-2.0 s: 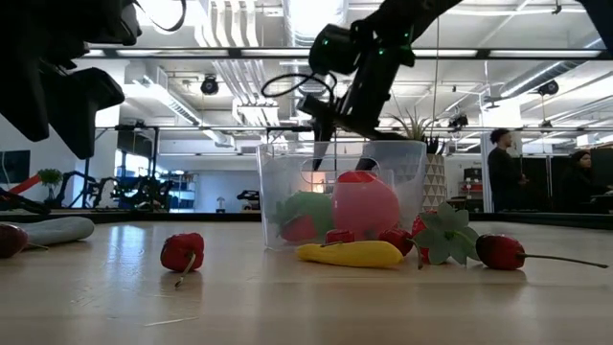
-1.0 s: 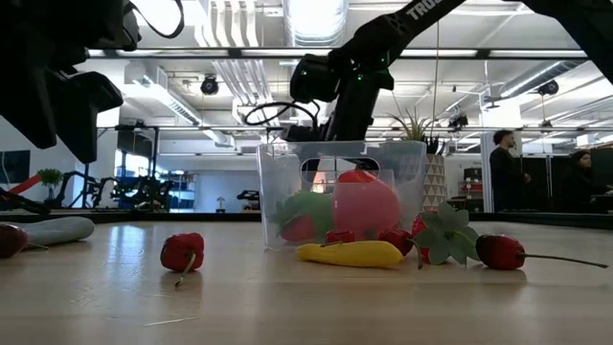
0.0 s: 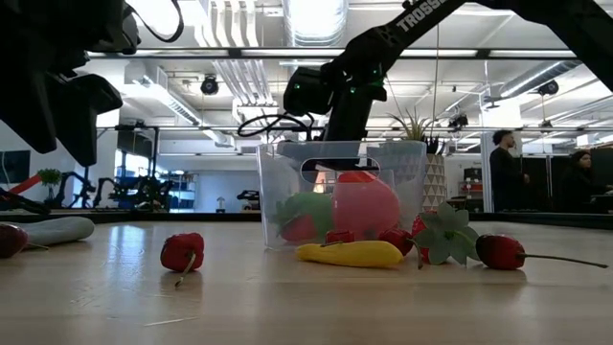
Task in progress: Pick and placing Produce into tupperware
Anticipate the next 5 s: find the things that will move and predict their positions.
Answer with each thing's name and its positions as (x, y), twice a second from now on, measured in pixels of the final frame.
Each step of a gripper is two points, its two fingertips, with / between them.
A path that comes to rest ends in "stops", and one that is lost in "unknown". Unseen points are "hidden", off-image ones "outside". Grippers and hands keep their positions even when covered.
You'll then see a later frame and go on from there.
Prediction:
orange toy fruit: hidden hidden (312, 198) (311, 87) (333, 128) (334, 153) (321, 170) (307, 186) stops
robot's left gripper: (89, 161)/(52, 148) (93, 160)/(59, 147) (94, 159)/(60, 147) (111, 153)/(80, 141) (112, 151)/(81, 139) (107, 151)/(73, 138) (105, 153)/(71, 140) (98, 170)/(46, 168) (50, 190)/outside (34, 249)/outside (8, 250)/outside
robot's right gripper: (304, 214)/(334, 222) (307, 215)/(333, 222) (296, 194)/(321, 203) (306, 80)/(328, 100) (327, 123)/(354, 137) (336, 133)/(365, 144) (378, 131)/(404, 138) (482, 125)/(477, 120) (589, 135)/(590, 128) (593, 140)/(596, 132) (580, 146)/(584, 136)

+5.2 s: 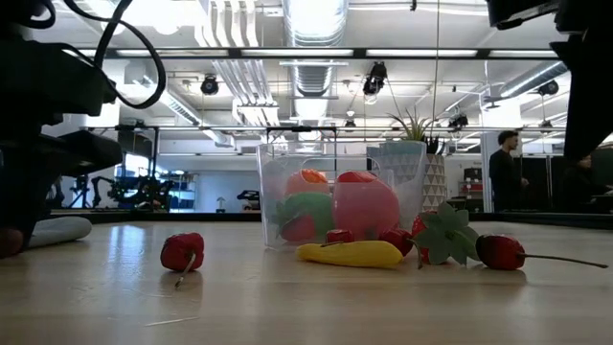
dark red cherry: (3, 241) (25, 222) (135, 146) (269, 101) (287, 193) (289, 217) stops
robot's left gripper: (3, 256)/outside (25, 238)/outside (148, 157)/(133, 158) (279, 111)/(273, 108) (304, 133)/(297, 125) (253, 134)/(243, 121) (170, 158)/(162, 143) (138, 170)/(130, 155) (140, 171)/(132, 156) (142, 170)/(135, 153) (143, 169)/(138, 152)
robot's right gripper: (573, 155)/(580, 142) (572, 168)/(576, 151) outside outside outside outside (536, 178)/(555, 205) (516, 203)/(555, 217) (491, 224)/(531, 237) (503, 243)/(540, 253) (495, 253)/(523, 259)

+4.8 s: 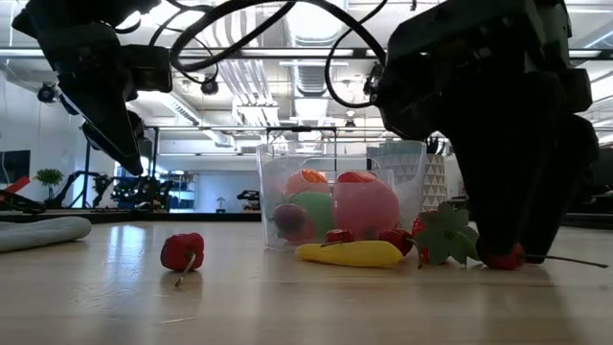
robot's left gripper: (142, 170)/(137, 153) (145, 168)/(140, 150) (145, 168)/(140, 150) (142, 172)/(136, 155) (143, 171)/(137, 154) (144, 173)/(139, 156) (138, 178)/(128, 163) (139, 176)/(134, 155) stops
robot's right gripper: (499, 250)/(529, 259) (486, 254)/(512, 259) (495, 270)/(515, 271) (489, 268)/(504, 269) (504, 264)/(517, 267) (453, 131)/(466, 147) (470, 154)/(501, 176) (493, 199)/(523, 216) (472, 209)/(504, 223) (446, 205)/(482, 221) (455, 225)/(491, 239)

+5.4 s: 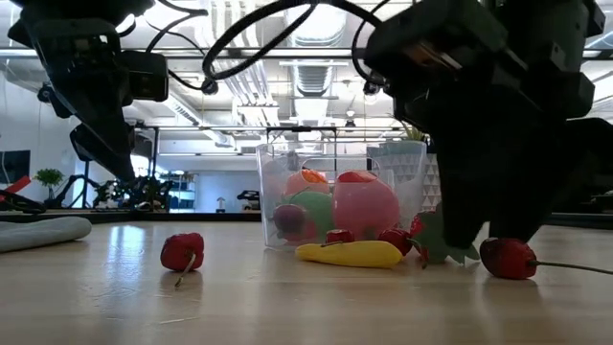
long-stemmed red cherry: (509, 259) (509, 259) (509, 259) (509, 259) (510, 259) (511, 259) (511, 259) (511, 259) (439, 125) (377, 112) (334, 186)
robot's right gripper: (460, 243)/(495, 255) (466, 262)/(501, 272) (530, 250)/(558, 262) (501, 255)/(530, 263) (497, 270)/(524, 275) (497, 273)/(515, 275) (495, 270)/(514, 273) (499, 269)/(512, 272) (394, 115)/(407, 126) (351, 96)/(361, 103) (333, 111)/(356, 122)

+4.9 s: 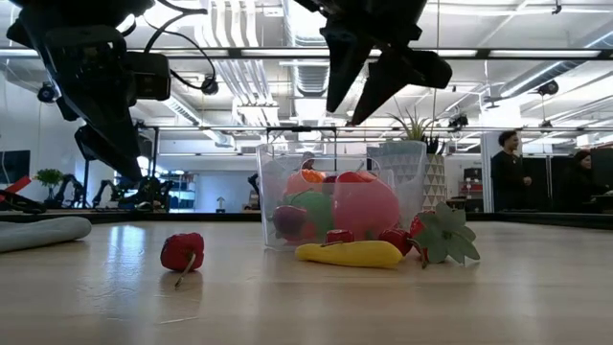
orange toy fruit: (307, 186) (307, 186) (307, 186) (307, 186) (307, 186) (307, 186) (307, 186) (307, 186) (307, 186) (317, 185) (324, 185)
dark red cherry: (289, 218) (289, 218) (289, 218) (289, 218) (289, 218) (289, 218) (289, 218) (289, 218) (289, 218) (300, 221) (308, 223)
dented red cherry: (182, 252) (182, 252) (182, 252) (182, 252) (182, 252) (182, 252) (187, 252) (196, 239) (239, 144) (292, 146) (308, 183)
clear plastic container: (342, 196) (342, 196) (342, 196) (342, 196) (342, 196) (342, 196) (342, 196) (342, 196) (342, 196) (352, 196) (360, 196)
large red toy fruit: (365, 206) (365, 206) (365, 206) (365, 206) (365, 206) (365, 206) (365, 206) (365, 206) (365, 206) (371, 206) (377, 206)
robot's left gripper: (141, 176)/(140, 156) (131, 159)/(113, 127) (143, 203)/(85, 187) (208, 205)/(149, 193) (222, 233)/(164, 229) (214, 242)/(177, 242) (214, 262)/(182, 267) (203, 263)/(190, 265) (257, 103)/(254, 102) (293, 153)/(294, 149) (306, 114)/(311, 91)
robot's right gripper: (334, 112)/(355, 122) (377, 93)/(400, 107) (457, 91)/(487, 101) (475, 90)/(507, 101) (478, 91)/(509, 101) (479, 91)/(509, 101) (479, 93)/(509, 103) (479, 94)/(510, 103) (478, 94)/(509, 104) (453, 34)/(484, 48) (516, 32)/(544, 49)

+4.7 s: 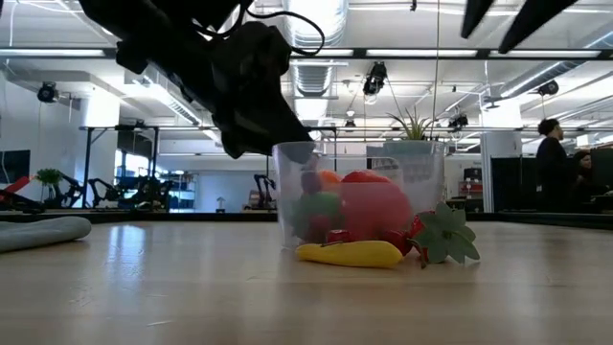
strawberry with green leaves: (440, 235) (440, 235) (440, 235) (440, 235) (441, 235) (441, 236) (445, 237) (445, 237) (447, 236) (457, 235) (434, 166)
robot's left gripper: (306, 161)/(311, 151) (293, 72)/(294, 41) (193, 116)/(186, 97) (176, 128)/(166, 109) (174, 149)/(164, 135) (175, 149)/(165, 137) (177, 149)/(167, 137) (178, 148)/(168, 136) (183, 145)/(173, 133) stops
robot's right gripper: (465, 37)/(497, 51) (560, 43)/(601, 64) (463, 151)/(512, 173) (433, 188)/(479, 205) (398, 211)/(443, 226) (411, 223)/(455, 235) (421, 225)/(465, 237) (421, 225)/(465, 237) (420, 227)/(459, 237) (426, 234)/(461, 243) (419, 166)/(451, 182)

